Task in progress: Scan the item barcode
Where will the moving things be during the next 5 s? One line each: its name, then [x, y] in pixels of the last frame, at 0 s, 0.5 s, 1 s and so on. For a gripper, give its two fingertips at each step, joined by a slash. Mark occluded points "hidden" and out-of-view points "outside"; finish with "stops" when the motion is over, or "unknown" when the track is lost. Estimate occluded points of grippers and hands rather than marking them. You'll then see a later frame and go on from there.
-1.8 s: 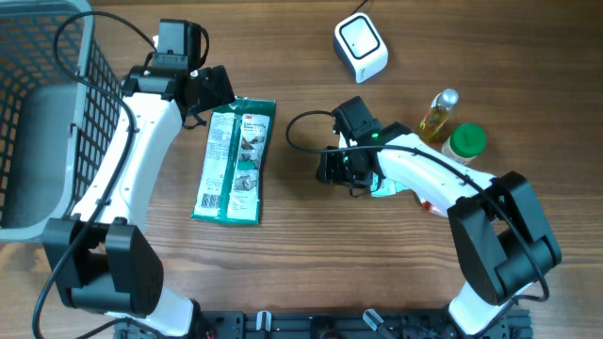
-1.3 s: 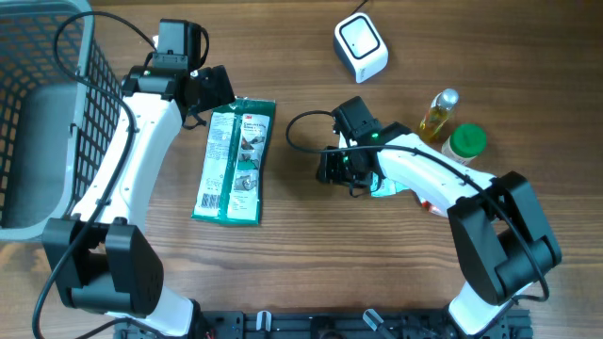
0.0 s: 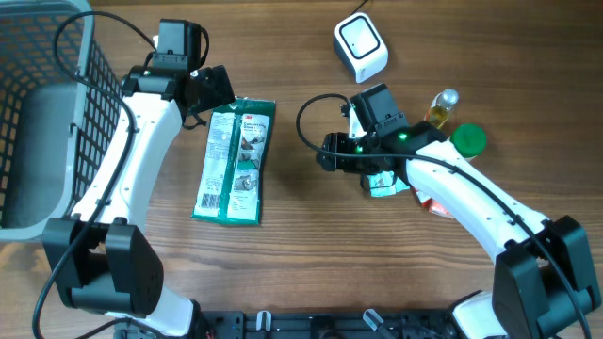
green 3M glove packet: [235, 161] [235, 161] [235, 161] [235, 161] [235, 161] [235, 161] [235, 161] [235, 161] [245, 168] [258, 176] [265, 181]
robot's left gripper: [178, 102]/[223, 88] [178, 102]/[223, 88] [178, 102]/[223, 88] [206, 111]/[237, 101] [212, 111]/[212, 111] [202, 124]/[202, 124] [196, 124]/[196, 124] [192, 132]/[192, 132] [203, 146]/[203, 146] [238, 151]/[238, 151] [247, 156]/[247, 156]

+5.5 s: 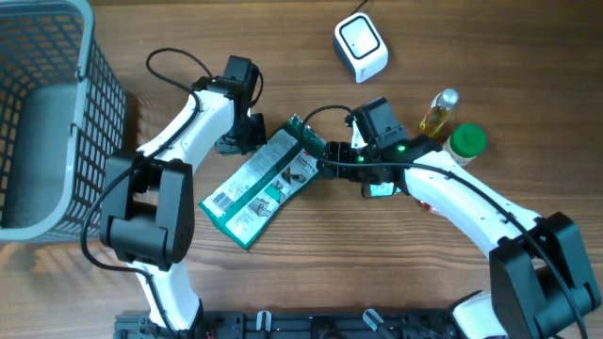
green 3M glove packet: [265, 182] [266, 182] [266, 182] [268, 182] [269, 184] [270, 184] [275, 181] [285, 175] [290, 174] stops
robot's left gripper: [252, 148]/[253, 148] [261, 150]/[262, 150] [260, 151]/[263, 150] [263, 156]/[266, 155] [239, 140]/[239, 140] [235, 172]/[237, 172] [237, 173]/[239, 173] [253, 182]/[256, 181] [260, 167]/[261, 167] [270, 172]/[270, 172] [273, 173]/[273, 173]
robot's right gripper: [318, 165]/[348, 169] [318, 165]/[348, 169] [318, 165]/[348, 169] [319, 166]/[349, 171] [320, 170]/[350, 175] [324, 178]/[349, 184] [305, 191]/[310, 193] [300, 159]/[320, 166] [323, 168]/[343, 175] [319, 178]/[338, 183] [311, 187]/[330, 191]

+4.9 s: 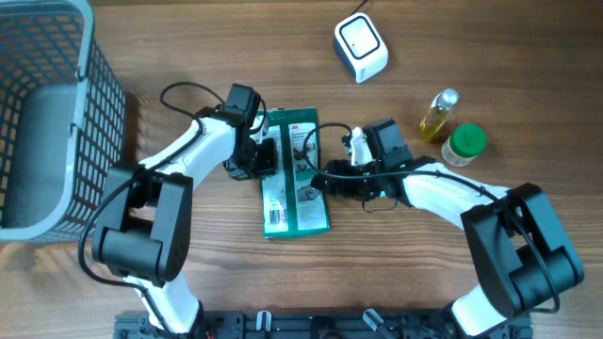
green 3M glove packet: [293, 172] [292, 172] [292, 172] [292, 172] [292, 172] [292, 172] [294, 164] [301, 123] [309, 83] [328, 41] [349, 16]
robot's left gripper: [273, 173]/[273, 173] [273, 173]/[273, 173] [273, 173]/[273, 173] [274, 172]/[274, 172] [203, 142]/[224, 135] [174, 146]/[215, 131] stops
robot's right gripper: [313, 185]/[332, 189] [294, 191]/[311, 194] [291, 191]/[302, 192] [296, 194]/[296, 194] [296, 194]/[296, 194] [296, 194]/[296, 194] [296, 194]/[296, 194] [296, 194]/[296, 194] [307, 170]/[308, 169] [345, 33]/[345, 33] [346, 2]/[347, 1]

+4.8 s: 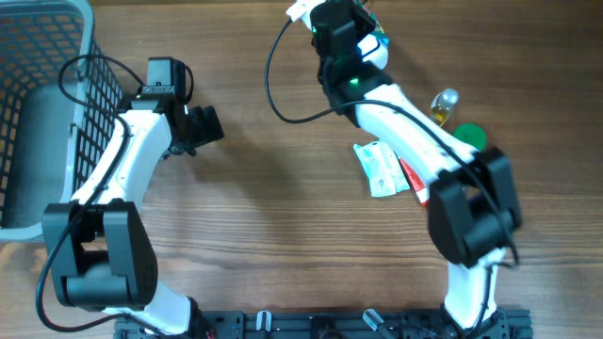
green 3M glove packet: [351, 14] [347, 18] [351, 23] [339, 85] [317, 154] [312, 168] stops
robot's right gripper: [347, 0]/outside [342, 22]/[342, 22] [339, 26]/[339, 26] [346, 99]/[347, 98] [316, 169]/[349, 167] [311, 153]/[353, 150] [311, 153]/[353, 150] [325, 136]/[370, 128] [458, 184]/[511, 165] [507, 195]/[583, 170] [468, 190]/[542, 168]

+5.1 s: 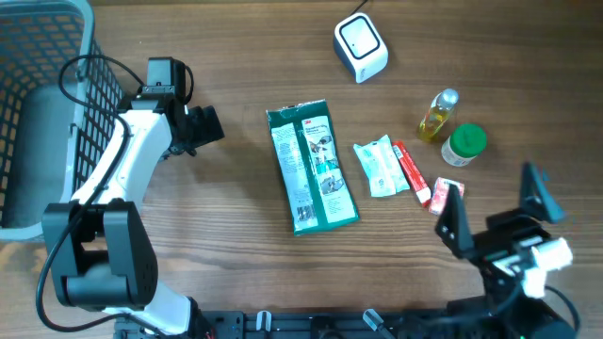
robot's left gripper: [174, 147]/[215, 131] [174, 146]/[215, 131] [174, 147]/[215, 131] [174, 147]/[215, 131] [174, 147]/[215, 131] [168, 137]/[211, 121] [122, 151]/[176, 131] [126, 143]/[180, 133] [123, 162]/[185, 181] [162, 163]/[212, 174] [176, 178]/[219, 180]
robot's right gripper: [457, 184]/[526, 163] [416, 176]/[468, 164] [411, 182]/[461, 170] stops

